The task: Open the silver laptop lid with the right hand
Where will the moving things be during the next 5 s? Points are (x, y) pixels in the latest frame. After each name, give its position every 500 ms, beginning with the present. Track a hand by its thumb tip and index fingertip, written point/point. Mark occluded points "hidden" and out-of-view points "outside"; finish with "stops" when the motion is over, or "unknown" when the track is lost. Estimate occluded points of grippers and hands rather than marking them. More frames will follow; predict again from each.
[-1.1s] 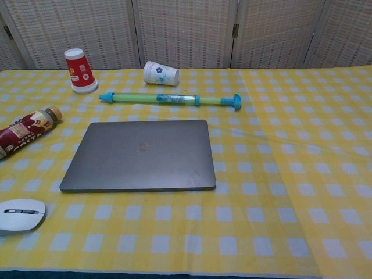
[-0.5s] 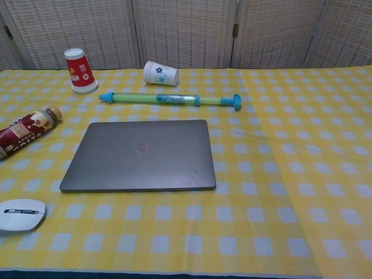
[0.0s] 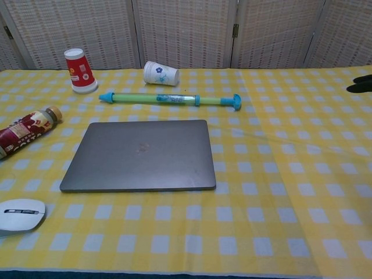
silver laptop: (142, 156) (142, 156) (142, 156) (142, 155) (142, 153) (143, 149) (143, 145) (143, 142) (144, 140) stops
left robot hand: outside outside outside outside outside outside outside outside (43, 185)/(84, 158) (64, 185)/(100, 162) (69, 187)/(104, 167)
right robot hand: (371, 151)/(348, 89) (222, 185)/(184, 126) (150, 196)/(116, 148) (132, 193)/(101, 149) (134, 190)/(104, 145) (138, 184)/(106, 141) (140, 176)/(106, 137) (142, 166)/(106, 128) (143, 161)/(107, 122) (143, 157)/(108, 117) (147, 144)/(113, 104)

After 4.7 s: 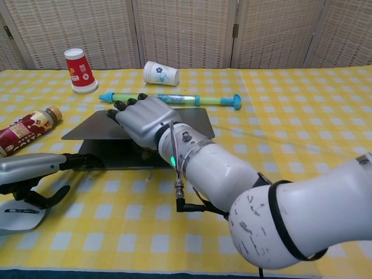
silver laptop: (144, 138) (144, 137) (144, 128) (143, 115) (143, 108) (143, 104) (143, 101) stops
left robot hand: (69, 187)/(103, 166) (69, 187)/(104, 167) (68, 188)/(104, 167) (68, 187)/(103, 166) (68, 186)/(103, 166) (69, 186)/(103, 166) (68, 186)/(102, 166) (67, 186)/(101, 166) (64, 181)/(99, 159) (54, 158)/(91, 135) (10, 116)/(43, 83)
right robot hand: (144, 155)/(108, 115) (150, 137)/(117, 98) (161, 106)/(132, 68) (178, 77)/(151, 42) (189, 59)/(164, 27) (197, 45)/(175, 14) (205, 36)/(188, 7) (208, 34)/(194, 5) (212, 35)/(203, 1) (260, 17)/(248, 0) outside

